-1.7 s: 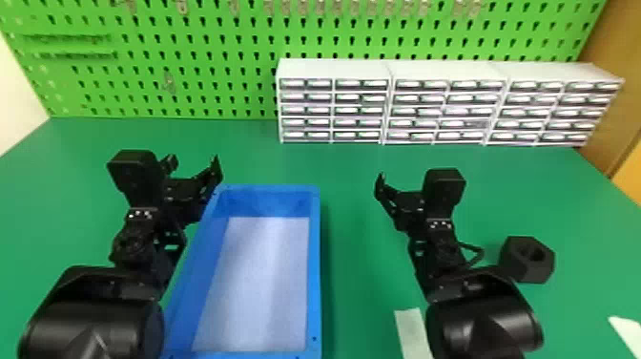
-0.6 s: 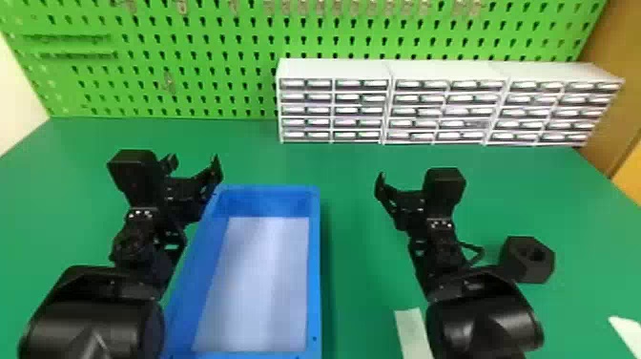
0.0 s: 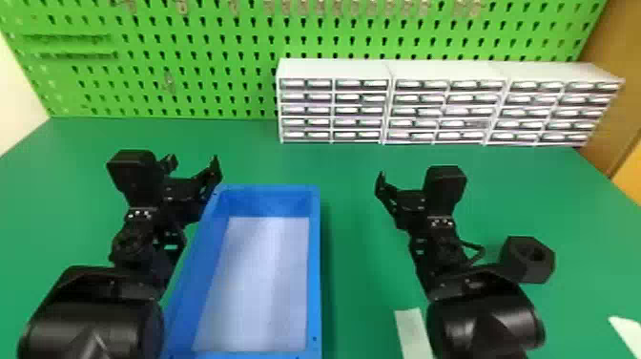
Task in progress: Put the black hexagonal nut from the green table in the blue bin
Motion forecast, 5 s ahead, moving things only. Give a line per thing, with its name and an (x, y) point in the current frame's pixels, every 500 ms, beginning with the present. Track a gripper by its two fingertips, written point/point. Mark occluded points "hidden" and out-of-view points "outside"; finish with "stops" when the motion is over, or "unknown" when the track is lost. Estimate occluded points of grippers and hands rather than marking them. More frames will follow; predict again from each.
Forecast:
robot's right gripper: (385, 172)/(429, 171) (401, 159)/(446, 157) (437, 142)/(483, 139) (479, 133)/(528, 131) (515, 137)/(566, 136) (525, 162)/(573, 161) (535, 189)/(583, 187) (530, 221)/(575, 219) (533, 235)/(578, 234) (526, 245)/(568, 244) (526, 250)/(565, 249)

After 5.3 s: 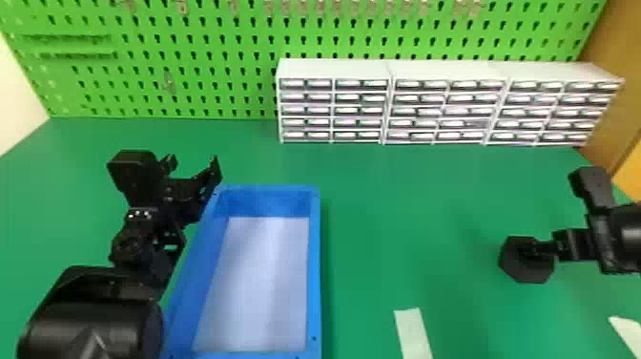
black hexagonal nut: (527, 260) (527, 260) (527, 256) (530, 254) (530, 231) (523, 195) (489, 158) (429, 135) (373, 125) (324, 140) (287, 160)
robot's left gripper: (176, 155)/(214, 156) (176, 155)/(215, 156) (176, 155)/(215, 156) (176, 156)/(214, 157) (176, 156)/(214, 157) (175, 156)/(214, 157) (175, 157)/(213, 158) (174, 158)/(212, 159) (174, 158)/(212, 159) (167, 156)/(206, 157) (161, 154)/(200, 155)
robot's right gripper: (525, 251)/(564, 250) (529, 253)/(557, 253) (535, 257)/(547, 256) (537, 257)/(549, 256) (544, 234)/(556, 232) (536, 191)/(548, 189) (499, 153)/(511, 149) (439, 124)/(449, 120) (377, 116)/(387, 111) (327, 134)/(336, 127) (291, 150)/(299, 143)

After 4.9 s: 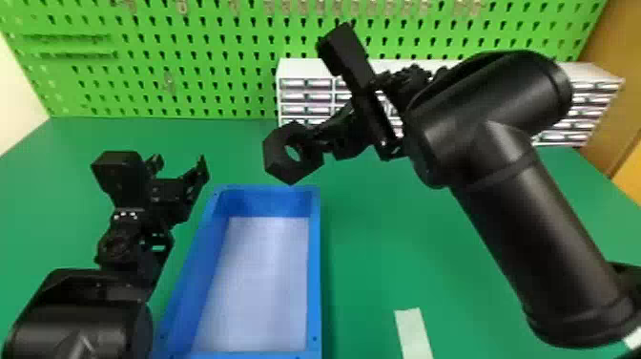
black hexagonal nut: (293, 152) (261, 190) (245, 220) (243, 236) (243, 245) (243, 254) stops
robot's right gripper: (298, 145)/(306, 138) (265, 179)/(273, 171) (245, 212)/(253, 203) (248, 233)/(255, 224) (249, 242)/(255, 233) (248, 244)/(261, 228) (247, 249)/(268, 221) (248, 246)/(270, 219) (257, 218)/(280, 194) (281, 182)/(307, 163) (322, 152)/(350, 139)

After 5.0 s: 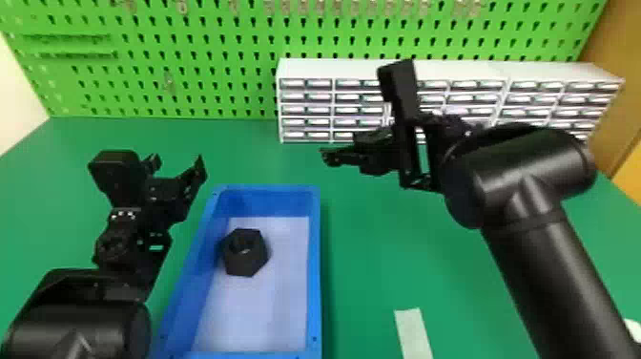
robot's right gripper: (322, 152)/(350, 139) (355, 137)/(384, 127) (388, 131)/(420, 125) (405, 134)/(440, 132) (410, 143)/(447, 143) (424, 147)/(462, 150) (428, 156)/(465, 159) (430, 161)/(469, 161) stops

